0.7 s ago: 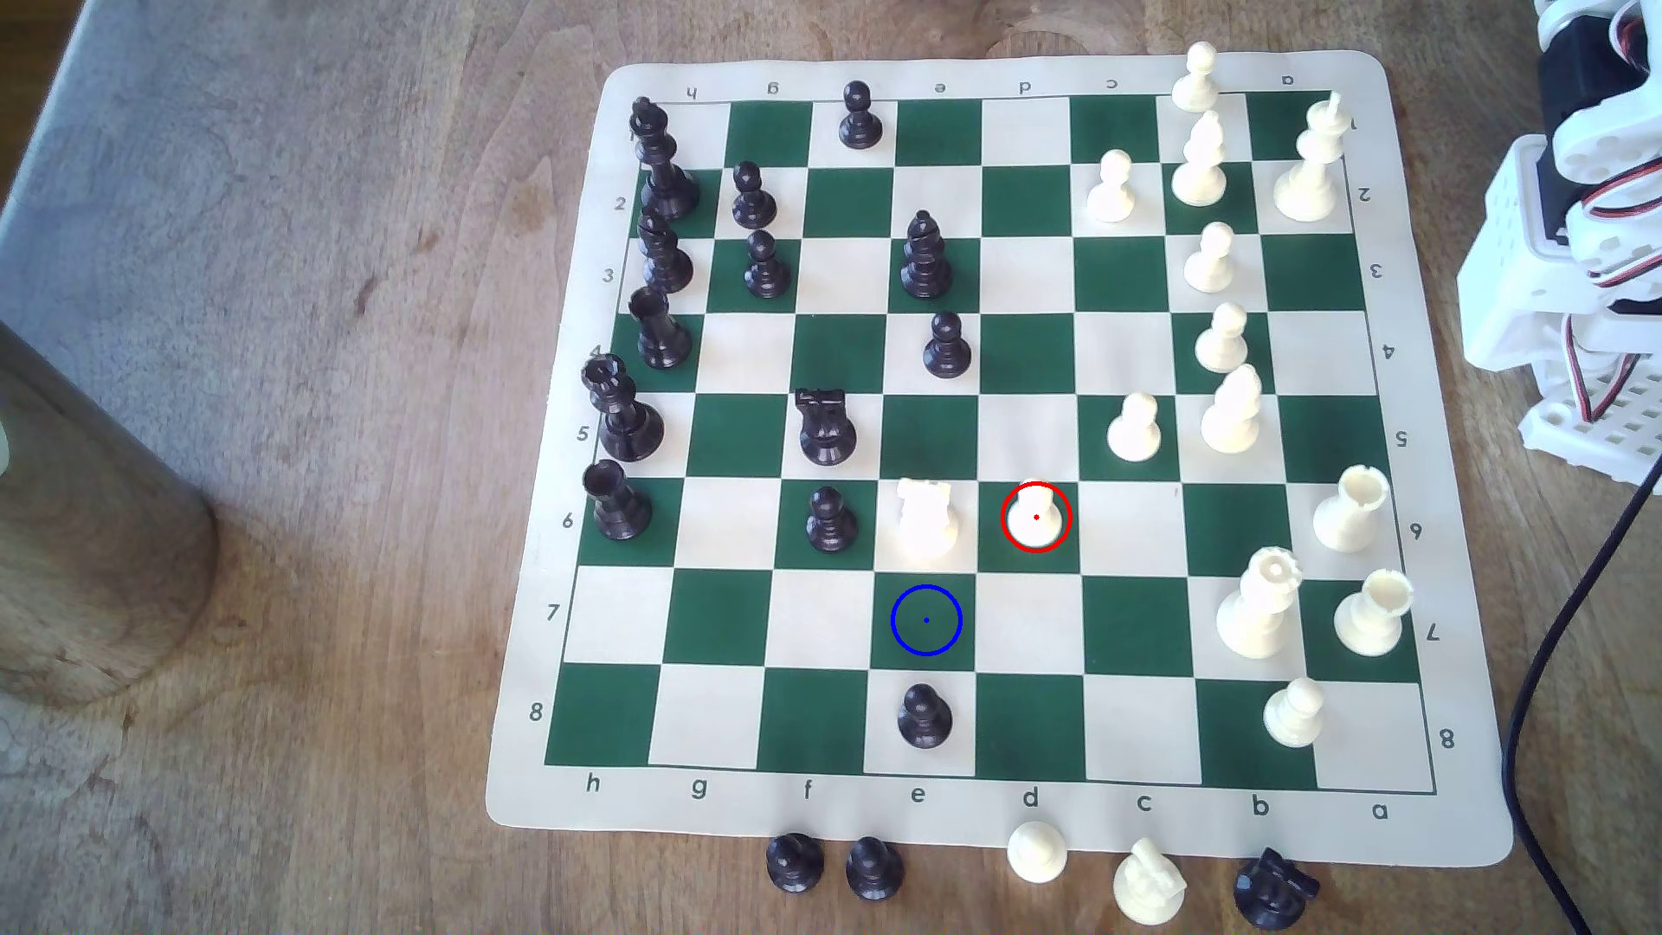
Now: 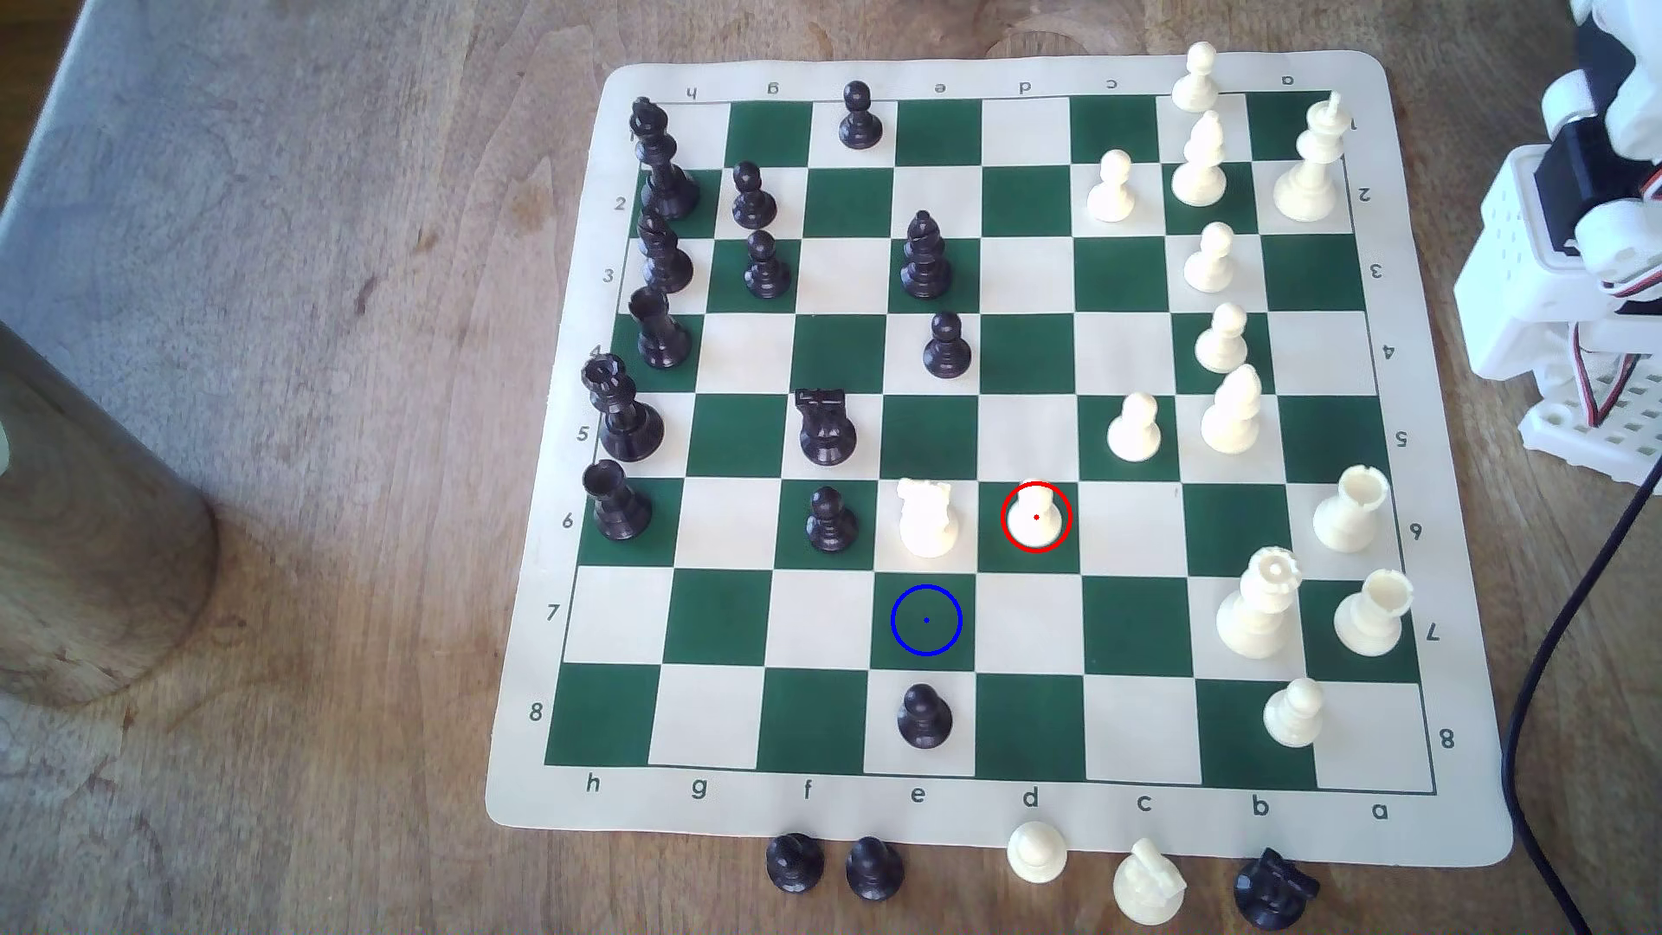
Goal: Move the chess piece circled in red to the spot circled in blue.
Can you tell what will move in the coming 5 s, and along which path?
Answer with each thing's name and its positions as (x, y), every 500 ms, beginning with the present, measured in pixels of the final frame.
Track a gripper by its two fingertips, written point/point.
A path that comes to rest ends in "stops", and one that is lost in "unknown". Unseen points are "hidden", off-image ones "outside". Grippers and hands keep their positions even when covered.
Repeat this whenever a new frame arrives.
white pawn: (1034, 517) (1034, 517) (1034, 517) (1034, 517) (1034, 517) (1034, 517) (1034, 517) (989, 501) (918, 524) (911, 592) hidden
gripper: outside outside (1139, 241)/(1139, 241) (1074, 373)/(1075, 392) (1043, 456)/(1040, 487) (1027, 481)/(1024, 513) (1020, 503)/(1018, 533) (995, 451)/(994, 464) (906, 516)/(905, 530) (909, 584)/(908, 599) (929, 606)/(929, 621)

